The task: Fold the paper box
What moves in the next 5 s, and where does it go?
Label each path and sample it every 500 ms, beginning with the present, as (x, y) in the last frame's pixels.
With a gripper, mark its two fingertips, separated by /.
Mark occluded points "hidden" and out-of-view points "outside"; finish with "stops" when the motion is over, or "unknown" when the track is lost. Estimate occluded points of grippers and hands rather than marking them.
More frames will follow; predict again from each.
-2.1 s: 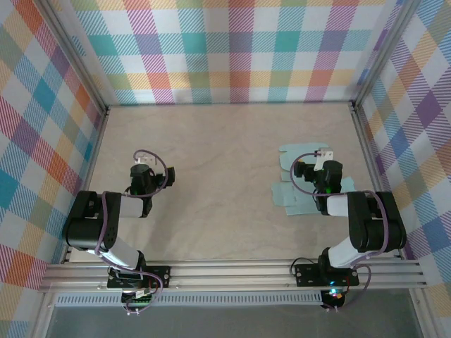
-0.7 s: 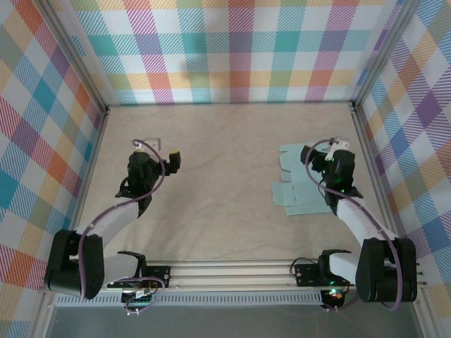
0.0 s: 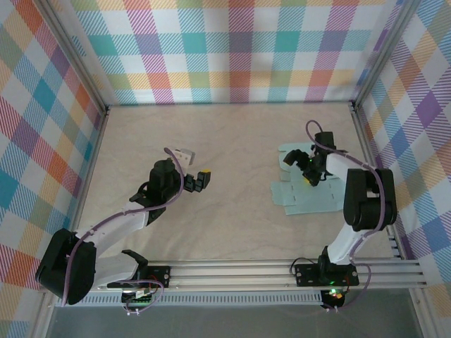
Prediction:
light blue paper box: (311, 182) (271, 172) (256, 172) (247, 172) (247, 172) (246, 172) (245, 171) (236, 169) (240, 190) stops
robot's left gripper: (184, 161)/(207, 170) (175, 161)/(200, 165) (176, 166)/(199, 168) (198, 158)/(220, 162) (194, 156)/(217, 160) (193, 158)/(216, 162) (193, 158)/(216, 162) (190, 158)/(213, 164) (198, 164)/(220, 170) (209, 191)/(218, 191) (210, 193)/(216, 192)
robot's right gripper: (286, 163)/(303, 178) (244, 160)/(262, 170) (235, 156)/(254, 162) (271, 184)/(281, 196) (269, 185)/(273, 193) (269, 183)/(275, 195) (268, 186)/(272, 195) (270, 171)/(270, 171) (274, 173)/(274, 173) (269, 175)/(281, 175) (275, 186)/(283, 189)

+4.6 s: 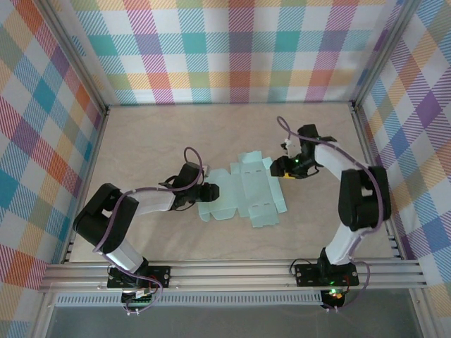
light blue paper box: (243, 191) (244, 190) (244, 189) (244, 188) (244, 187) (243, 183) (242, 185) (233, 180) (229, 181) (227, 186) (226, 190)
robot's left gripper: (210, 192)/(217, 192) (211, 192)/(217, 192) (211, 191)/(218, 191) (211, 190)/(219, 190) (206, 188)/(217, 188) (194, 173)/(210, 172) (191, 169)/(207, 169) (213, 147)/(225, 151) (228, 136)/(234, 140) (231, 141)/(233, 143) (232, 148)/(232, 148)
robot's right gripper: (272, 175)/(284, 176) (274, 186)/(281, 188) (277, 184)/(278, 184) (278, 184)/(278, 184) (276, 181)/(276, 181) (275, 173)/(275, 173) (270, 172)/(270, 172) (263, 163)/(263, 163) (257, 167)/(257, 167) stops

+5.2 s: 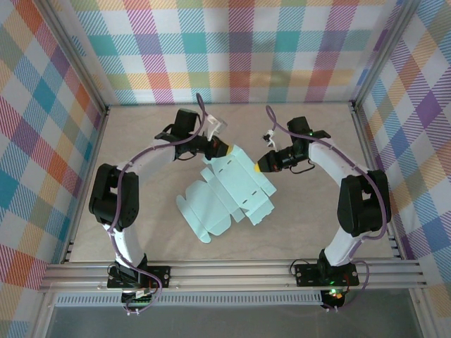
light blue paper box: (226, 192) (226, 194) (228, 192) (227, 192) (228, 191) (231, 185) (233, 182) (233, 185) (233, 186) (235, 188) (240, 193)
robot's left gripper: (232, 150)/(232, 150) (242, 160)/(242, 160) (249, 162)/(249, 162) (242, 154)/(242, 154) (248, 163)/(248, 164) (221, 146)/(238, 156) (193, 159)/(207, 166) (203, 163)/(207, 166) (205, 166)/(208, 168) (209, 170)/(209, 170) (224, 182)/(224, 182)
robot's right gripper: (256, 169)/(256, 169) (257, 169)/(257, 169) (259, 170)/(259, 170) (257, 166)/(257, 166) (259, 170)/(259, 170) (260, 162)/(260, 162) stops

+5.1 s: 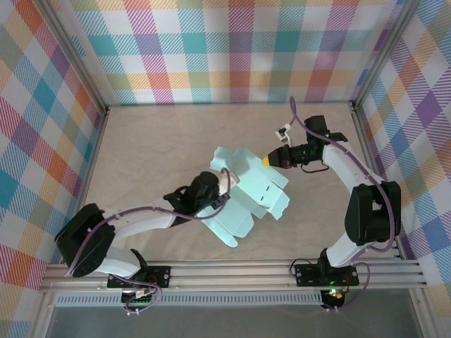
robot's left gripper: (226, 183)/(226, 183) (237, 183)/(237, 183) (214, 167)/(234, 179) (209, 174)/(223, 175) (217, 193)/(222, 193) (217, 195)/(222, 195) (216, 195)/(222, 195) (209, 187)/(219, 186) (182, 176)/(195, 172) (175, 168)/(187, 162) (181, 162)/(195, 157)
robot's right gripper: (263, 163)/(263, 163) (263, 162)/(263, 162) (267, 163)/(267, 163) (269, 167)/(269, 167) (267, 168)/(268, 168) (266, 172)/(268, 172) (266, 174)/(266, 174) (270, 174)/(270, 174) (265, 174)/(265, 174) (264, 172)/(264, 172) (260, 174)/(260, 174)

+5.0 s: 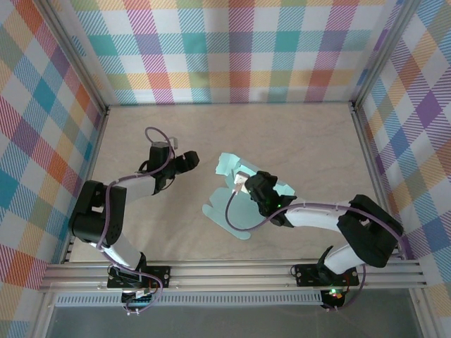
light blue paper box: (245, 196) (244, 193) (236, 187) stops
robot's left gripper: (181, 162)/(195, 157) (184, 161)/(200, 155) (182, 159)/(199, 152) (181, 153)/(195, 147) (195, 147)/(202, 144) (203, 157)/(209, 155) (205, 160)/(211, 161) (213, 163)/(218, 164) (215, 167)/(221, 170) stops
robot's right gripper: (260, 174)/(260, 174) (260, 173)/(260, 173) (247, 169)/(247, 169) (241, 166)/(241, 166) (241, 167)/(241, 167) (242, 166)/(242, 166) (243, 166)/(243, 166) (244, 166)/(244, 166) (245, 167)/(245, 167) (245, 167)/(245, 167) (241, 168)/(241, 168)

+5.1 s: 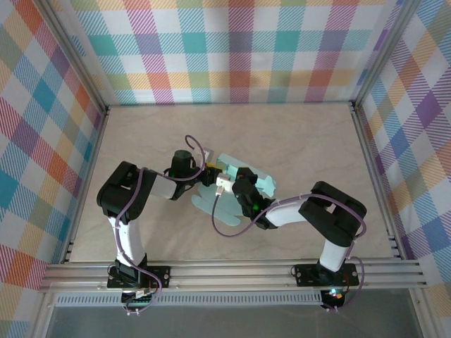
light blue paper box: (233, 189) (233, 189) (233, 188) (233, 188) (234, 188) (235, 187) (238, 187) (239, 185) (226, 192) (214, 200) (213, 202)
robot's left gripper: (219, 168)/(224, 171) (220, 168)/(225, 170) (220, 167)/(226, 168) (221, 166)/(224, 167) (221, 166)/(223, 167) (224, 168)/(224, 168) (226, 170)/(227, 170) (224, 170)/(225, 170) (213, 167)/(214, 168) (195, 182)/(195, 183) (199, 188)/(199, 188)
robot's right gripper: (241, 168)/(241, 168) (242, 169)/(242, 169) (242, 169)/(242, 169) (240, 170)/(240, 170) (240, 171)/(240, 171) (240, 170)/(240, 170) (235, 180)/(240, 167) (236, 166)/(255, 149) (274, 146)/(298, 142) (274, 156)/(296, 155) (278, 158)/(299, 158)

